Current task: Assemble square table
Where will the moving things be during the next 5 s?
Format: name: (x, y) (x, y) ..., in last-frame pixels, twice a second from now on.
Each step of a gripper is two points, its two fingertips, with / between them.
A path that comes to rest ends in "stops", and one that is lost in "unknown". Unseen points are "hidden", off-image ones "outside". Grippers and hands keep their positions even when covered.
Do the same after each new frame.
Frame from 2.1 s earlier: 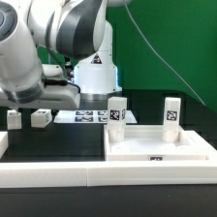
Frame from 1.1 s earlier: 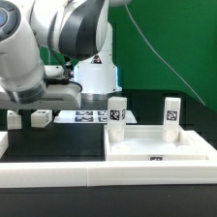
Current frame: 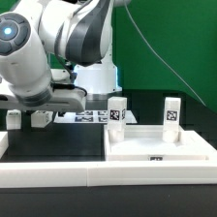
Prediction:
white table leg: (42, 117) (42, 117) (43, 118) (44, 118) (52, 110) (51, 108) (51, 104) (52, 105) (50, 106) (65, 106) (86, 106)
gripper: (31, 113)/(58, 115) (28, 114)/(54, 116) (33, 116)/(49, 116) (38, 115)/(50, 116) (45, 107)/(58, 107) (43, 108)/(56, 108) (45, 101)/(60, 102) (44, 100)/(59, 101) (41, 99)/(57, 101) (73, 96)/(90, 98) (78, 98)/(95, 99)

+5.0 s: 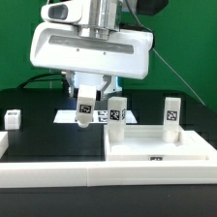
white table leg: (86, 106) (112, 105) (123, 105) (145, 107) (165, 109) (171, 109) (184, 110) (188, 113) (189, 118) (191, 122) (191, 129)
gripper: (78, 98)/(95, 99) (108, 95)/(125, 97) (116, 97)/(133, 98) (142, 98)/(160, 99) (155, 101)/(173, 102) (161, 101)/(179, 101) (177, 99)/(195, 99) (183, 103)/(201, 103) (183, 111)/(200, 111) (182, 113)/(199, 113) (183, 120)/(199, 121)

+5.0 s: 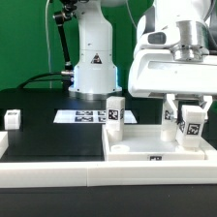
gripper: (183, 120)/(199, 121) (184, 121)/(201, 122) (175, 120)/(209, 121) (172, 106)/(209, 108) (170, 111)/(207, 112) (176, 113)/(213, 113) (172, 114)/(209, 113) (169, 115)/(208, 114) (178, 115)/(202, 115) (181, 115)/(198, 115) (181, 115)/(199, 116)

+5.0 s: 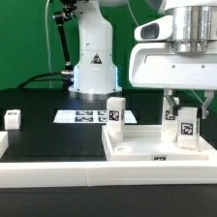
gripper: (181, 115)/(199, 116) (183, 115)/(196, 117) (187, 115)/(195, 118) (188, 115)/(196, 119) (182, 117)/(213, 122) (177, 118)/(215, 121) (173, 119)/(214, 121) (172, 120)/(210, 121) (182, 120)/(200, 121) (182, 120)/(197, 121) (183, 119)/(193, 121)

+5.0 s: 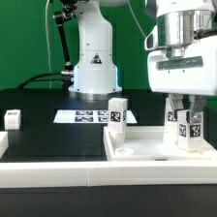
white table leg: (191, 131) (191, 131) (192, 133) (192, 133) (192, 133) (192, 133) (191, 133) (191, 133) (191, 133) (193, 133) (195, 134)
gripper: (183, 119)/(193, 121) (187, 119)/(190, 122) (187, 119)/(190, 122) (179, 119)/(199, 125) (176, 120)/(211, 122) (172, 121)/(213, 122) (179, 121)/(204, 122) (183, 121)/(201, 122) (183, 121)/(199, 123) (189, 121)/(198, 123) (195, 121)/(197, 123)

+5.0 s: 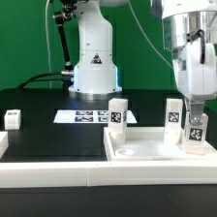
gripper: (195, 121)/(197, 123) (194, 120)/(198, 125) (188, 120)/(211, 125) (181, 122)/outside (178, 123)/outside (174, 122)/(215, 123) (184, 122)/(202, 123) (184, 122)/(202, 123) (187, 121)/(201, 124) (192, 121)/(197, 124) (192, 121)/(197, 124)

